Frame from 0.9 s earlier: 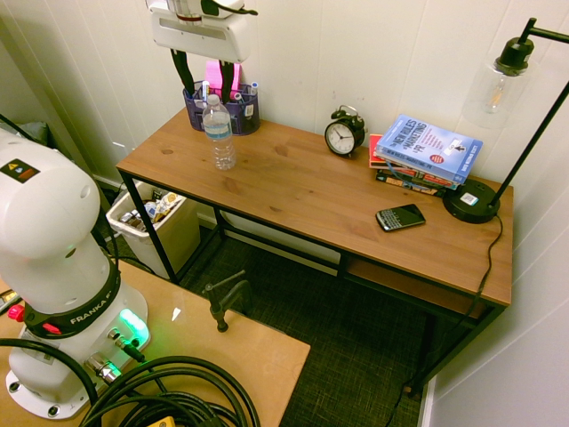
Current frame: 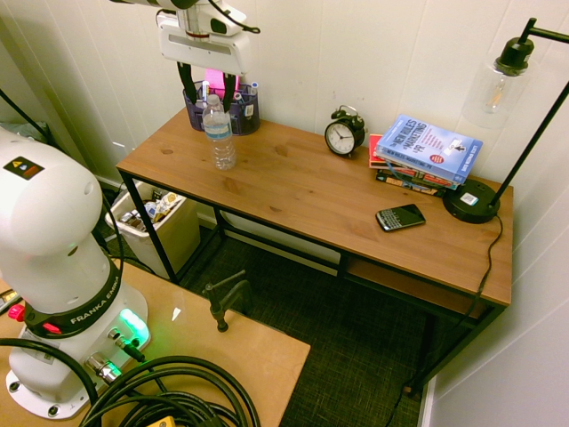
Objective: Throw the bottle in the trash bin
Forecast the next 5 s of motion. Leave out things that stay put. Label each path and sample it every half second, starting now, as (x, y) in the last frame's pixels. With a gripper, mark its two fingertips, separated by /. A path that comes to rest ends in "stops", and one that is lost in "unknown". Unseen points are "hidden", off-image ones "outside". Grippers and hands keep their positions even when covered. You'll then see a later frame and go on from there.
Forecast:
clear plastic water bottle: (220, 133) (218, 133) (218, 133) (218, 127) (218, 120) (215, 111) (173, 63) (140, 56) (122, 81) (117, 104) (116, 120)
robot gripper: (194, 104)/(226, 112) (196, 115)/(226, 122) (200, 119)/(230, 125) (201, 112)/(228, 118) (202, 104)/(225, 110) (200, 94)/(220, 99) (157, 46)/(177, 50) (126, 40)/(145, 43) (109, 67)/(127, 69) (105, 90)/(121, 92) (103, 105)/(120, 107)

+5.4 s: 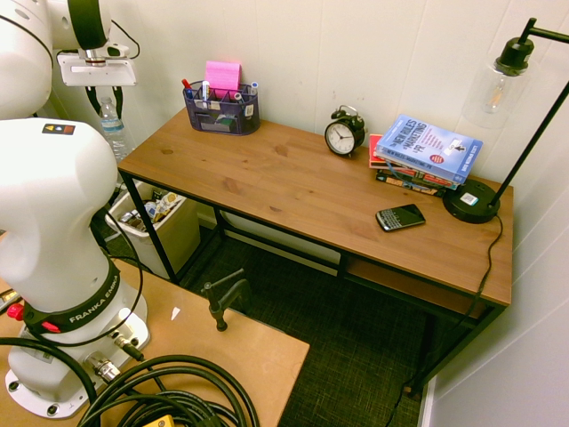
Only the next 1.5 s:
robot gripper: (102, 117)/(119, 119) (101, 107)/(125, 107) (103, 85)/(131, 86) (109, 44)/(139, 46)

